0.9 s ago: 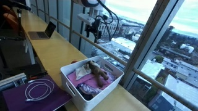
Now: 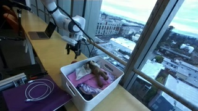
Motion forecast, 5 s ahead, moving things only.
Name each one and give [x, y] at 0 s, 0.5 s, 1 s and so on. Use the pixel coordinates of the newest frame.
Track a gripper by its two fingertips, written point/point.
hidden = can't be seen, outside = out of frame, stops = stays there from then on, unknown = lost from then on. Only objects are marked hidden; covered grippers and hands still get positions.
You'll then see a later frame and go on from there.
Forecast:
red plush radish with green leaves: [72, 65] [72, 65] [72, 65] [72, 65] [69, 68] [68, 68] [76, 55] [94, 44] [97, 54] [91, 61] [93, 65]
gripper: [76, 58]/[69, 55] [74, 62]/[66, 59] [80, 61]/[71, 59] [85, 65]/[77, 63] [76, 68]/[69, 64] [76, 68]/[72, 66] [81, 53]/[80, 52] [100, 41]/[98, 41] [105, 52]/[103, 51] [100, 58]/[95, 55] [100, 54]/[92, 49]

